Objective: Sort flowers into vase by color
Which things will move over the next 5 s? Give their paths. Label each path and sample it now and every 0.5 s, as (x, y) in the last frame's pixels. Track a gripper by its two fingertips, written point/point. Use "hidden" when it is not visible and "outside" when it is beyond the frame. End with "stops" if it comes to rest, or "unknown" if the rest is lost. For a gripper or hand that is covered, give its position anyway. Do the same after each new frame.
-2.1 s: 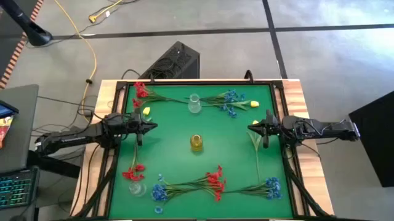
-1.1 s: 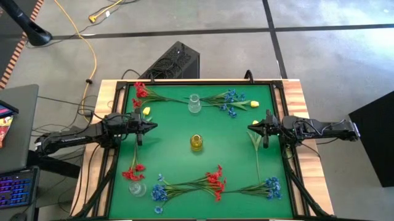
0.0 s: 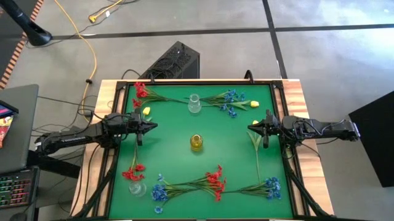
yellow tulip: (256, 146) (256, 146) (256, 146) (256, 146) (256, 146) (256, 146) (256, 146) (256, 146) (255, 146) (253, 146) (249, 140)
robot's left gripper: (158, 126)/(158, 126) (157, 124)/(157, 124) (156, 118)/(156, 118) (157, 112)/(158, 113) (162, 110)/(163, 114) (166, 107)/(168, 113) stops
robot's right gripper: (248, 127)/(248, 126) (248, 125)/(248, 124) (247, 125)/(247, 123) (255, 110)/(255, 109) (245, 115)/(245, 114) (246, 130)/(249, 129) (250, 147)/(256, 144) (257, 151)/(263, 149) (253, 152)/(259, 150) (255, 149)/(255, 149) (250, 144)/(251, 144)

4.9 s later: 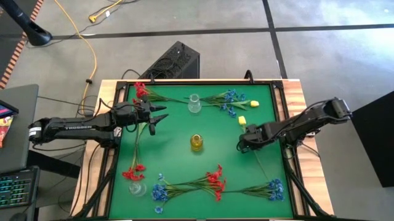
yellow tulip: (251, 142) (239, 122) (225, 97) (211, 72) (206, 65) (205, 66) (204, 69) (207, 76) (208, 79) stops
robot's left gripper: (167, 108)/(168, 114) (167, 108)/(168, 114) (166, 108)/(168, 114) (166, 109)/(168, 114) (166, 110)/(168, 115) (166, 110)/(168, 116) (166, 110)/(168, 116) (166, 110)/(167, 116) (164, 114)/(166, 119) (147, 116)/(151, 120) (143, 121)/(148, 124)
robot's right gripper: (252, 145)/(252, 145) (237, 128)/(237, 128) (218, 96)/(218, 95) (204, 77)/(204, 77) (199, 76)/(199, 76) (200, 75)/(201, 75) (200, 79)/(201, 78) (199, 87)/(203, 83) (204, 96)/(209, 91) (212, 110)/(216, 103) (215, 122)/(218, 114)

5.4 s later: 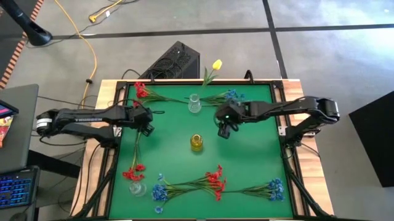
yellow tulip: (140, 132) (140, 132) (140, 132) (140, 132) (140, 132) (143, 130) (154, 118) (157, 104) (159, 94) (173, 79) (192, 64)
red flower bunch: (134, 161) (134, 161) (134, 161) (134, 162) (134, 162) (134, 160) (139, 155) stops
robot's left gripper: (141, 121)/(145, 125) (139, 124)/(143, 127) (140, 124)/(145, 127) (140, 124)/(145, 127) (141, 128)/(145, 130) (146, 126)/(146, 126) (161, 116)/(161, 116) (157, 104)/(157, 104) (160, 97)/(160, 97) (175, 82)/(175, 82) (192, 68)/(192, 68)
robot's right gripper: (217, 124)/(220, 117) (217, 116)/(221, 108) (225, 102)/(231, 96) (224, 107)/(230, 101) stops

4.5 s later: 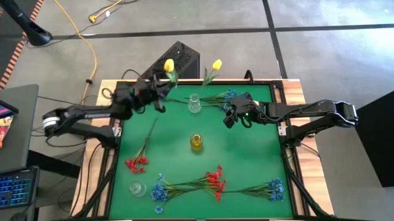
yellow tulip: (173, 79) (192, 64) (194, 68) (196, 74) (197, 80) (199, 83) stops
robot's left gripper: (175, 82)/(175, 82) (192, 68)/(192, 68) (193, 70)/(193, 70) (196, 76)/(196, 77) (196, 81)/(196, 82) (196, 84)/(198, 88) (190, 89)/(192, 95) (181, 99)/(182, 105) stops
robot's right gripper: (222, 109)/(228, 103) (222, 110)/(228, 103) (223, 110)/(228, 103) (222, 110)/(228, 103) (222, 110)/(228, 103) (223, 110)/(228, 103) (223, 110)/(228, 104) (228, 113)/(233, 106) (234, 109)/(239, 102) (240, 108)/(243, 101) (235, 108)/(238, 101)

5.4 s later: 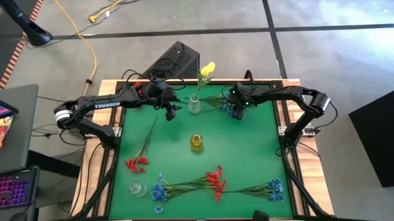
yellow tulip: (235, 104) (241, 101) (246, 100) (244, 104) (241, 112) (238, 119) (230, 119) (219, 116) stops
robot's left gripper: (180, 101)/(182, 108) (180, 101)/(182, 108) (180, 102)/(182, 108) (181, 114)/(181, 120) (184, 123)/(183, 129) (183, 123)/(183, 129) (186, 109)/(187, 116) (196, 116)/(198, 124) (201, 125)/(202, 131) stops
robot's right gripper: (236, 109)/(238, 103) (242, 98)/(242, 98) (251, 99)/(251, 98) (250, 117)/(251, 116) (240, 130)/(240, 129) (232, 129)/(232, 128) (219, 119)/(219, 118) (216, 116)/(216, 116) (216, 118)/(216, 118) (216, 118)/(216, 117) (216, 115)/(216, 114)

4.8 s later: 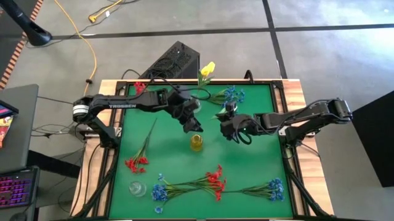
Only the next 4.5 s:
yellow tulip: (218, 115) (217, 114) (217, 114) (219, 115) (220, 114) (215, 106) (212, 102) (213, 109) (213, 114) (214, 111)
robot's left gripper: (201, 126)/(202, 131) (201, 126)/(203, 129) (202, 126)/(203, 127) (203, 125)/(203, 125) (204, 121)/(204, 121) (197, 105)/(197, 105) (189, 119)/(189, 119) (197, 125)/(197, 125) (199, 121)/(199, 121) (199, 120)/(199, 120)
robot's right gripper: (216, 116)/(216, 115) (216, 114)/(215, 113) (216, 114)/(216, 113) (216, 116)/(215, 114) (216, 118)/(216, 111) (222, 126)/(224, 116) (210, 125)/(212, 114) (200, 121)/(201, 111) (200, 121)/(201, 112) (200, 123)/(201, 115)

